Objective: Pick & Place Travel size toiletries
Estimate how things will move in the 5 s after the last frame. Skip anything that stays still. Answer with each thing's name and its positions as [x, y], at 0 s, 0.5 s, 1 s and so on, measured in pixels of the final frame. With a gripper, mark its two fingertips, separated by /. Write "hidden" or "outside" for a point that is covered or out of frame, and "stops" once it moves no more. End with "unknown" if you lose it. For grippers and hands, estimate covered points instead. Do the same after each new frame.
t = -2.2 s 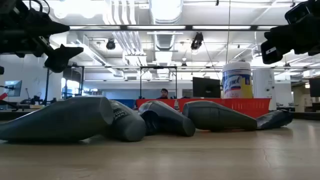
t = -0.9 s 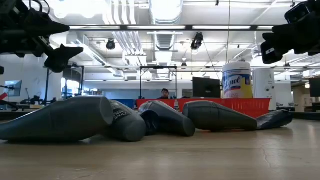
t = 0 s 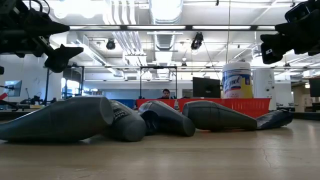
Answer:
robot's right gripper: [275, 29]/[261, 38] [276, 28]/[260, 39] [275, 29]/[261, 38] [274, 30]/[262, 37] [272, 31]/[264, 36] [270, 32]/[266, 35] [270, 32]/[266, 35] [272, 31]/[264, 36] [273, 30]/[263, 37] [275, 31]/[261, 37] [256, 18]/[250, 34]

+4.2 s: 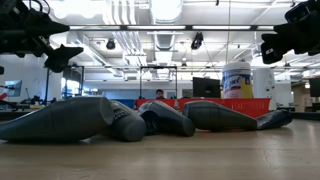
dark toiletry tube: [274, 120] [274, 120] [274, 120] [274, 120] [274, 120] [273, 116] [270, 96] hidden hidden hidden hidden
robot's left gripper: [81, 52]/[68, 33] [81, 52]/[68, 33] [81, 53]/[68, 33] [81, 53]/[69, 34] [81, 53]/[69, 34] [81, 53]/[69, 34] [81, 53]/[69, 34] [81, 53]/[69, 34] [82, 49]/[72, 26] [83, 20]/outside [72, 67]/[92, 60]
robot's right gripper: [274, 30]/[262, 38] [265, 21]/[254, 27] [253, 20]/[249, 37] [269, 39]/[268, 55] [311, 103]/[283, 103] [296, 128]/[267, 122] [283, 96]/[278, 98] [241, 84]/[256, 90] [240, 71]/[256, 81] [243, 70]/[263, 82] [245, 70]/[265, 84]

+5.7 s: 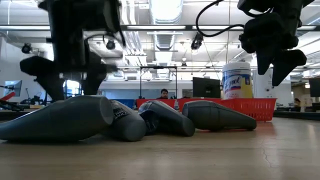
robot's left gripper: [63, 110]/[89, 111] [77, 114]/[85, 114] [116, 77]/[123, 73] [117, 92]/[128, 88] [138, 93]/[132, 95] [146, 110]/[140, 112] [155, 118]/[143, 123] [145, 111]/[139, 111] [121, 68]/[130, 64] [112, 92]/[125, 87] [118, 73]/[131, 64]
robot's right gripper: [262, 75]/[275, 86] [260, 75]/[275, 86] [256, 74]/[274, 85] [256, 74]/[275, 85] [260, 73]/[276, 85] [264, 73]/[279, 85] [264, 73]/[280, 85] [259, 45]/[262, 72] [295, 56]/[267, 82] [277, 84]/[241, 93] [257, 94]/[230, 100]

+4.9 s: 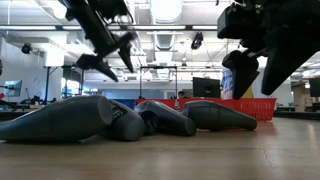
gray roll-on deodorant bottle: [218, 116] [218, 116] [218, 116] [211, 74] [203, 92] hidden hidden hidden hidden hidden hidden
robot's left gripper: [118, 78]/[133, 70] [99, 51]/[109, 39] [90, 28]/[95, 14] [98, 25]/[95, 7] [90, 29]/[85, 12] [85, 34]/[80, 16] [85, 35]/[81, 18] [92, 32]/[91, 10] [83, 73]/[84, 49] [95, 73]/[90, 65] [88, 100]/[81, 100]
robot's right gripper: [264, 94]/[236, 99] [235, 112]/[213, 114] [227, 123]/[217, 125] [208, 63]/[215, 73] [190, 93]/[203, 101] [193, 79]/[209, 89] [199, 66]/[208, 84] [203, 71]/[210, 87] [208, 74]/[215, 89] [214, 78]/[219, 91] [220, 78]/[221, 90]

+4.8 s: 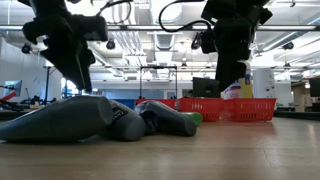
robot's left gripper: [90, 90]/[84, 88] [82, 112]/[75, 114] [83, 126]/[78, 128] [90, 107]/[90, 107] [152, 71]/[153, 69] [153, 93]/[159, 90] [125, 72]/[127, 65] [85, 104]/[82, 101] [83, 110]/[78, 110] [88, 130]/[84, 133] [126, 77]/[127, 76]
robot's right gripper: [218, 80]/[221, 91] [219, 79]/[220, 90] [219, 79]/[219, 90] [218, 71]/[218, 82] [214, 52]/[222, 62] [216, 54]/[225, 64] [221, 56]/[228, 66] [227, 59]/[232, 71] [228, 74]/[233, 86] [227, 75]/[234, 86] [227, 69]/[237, 79]

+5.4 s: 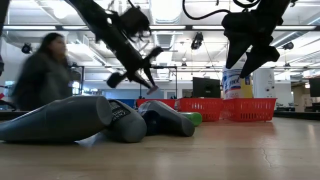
gray roll-on deodorant bottle: [54, 120] [54, 120] [54, 120] [54, 120] [54, 120] [54, 120] [54, 120] [54, 120] [77, 88] [115, 33] [138, 32]
robot's left gripper: [152, 86]/[155, 84] [142, 91]/[153, 87] [102, 65]/[93, 50] [41, 85]/[5, 71] [59, 90]/[3, 75] [75, 79]/[28, 57] [74, 98]/[26, 86] [69, 135]/[19, 140] [64, 136]/[34, 141] [117, 48]/[113, 38] [155, 46]/[155, 40]
robot's right gripper: [228, 69]/[241, 78] [234, 70]/[247, 79] [232, 69]/[238, 87] [209, 81]/[222, 94] [218, 80]/[229, 88] [245, 74]/[244, 81] [265, 61]/[270, 74] [272, 74]/[275, 84] [247, 44]/[254, 71] [204, 7]/[221, 47] [175, 8]/[191, 46]

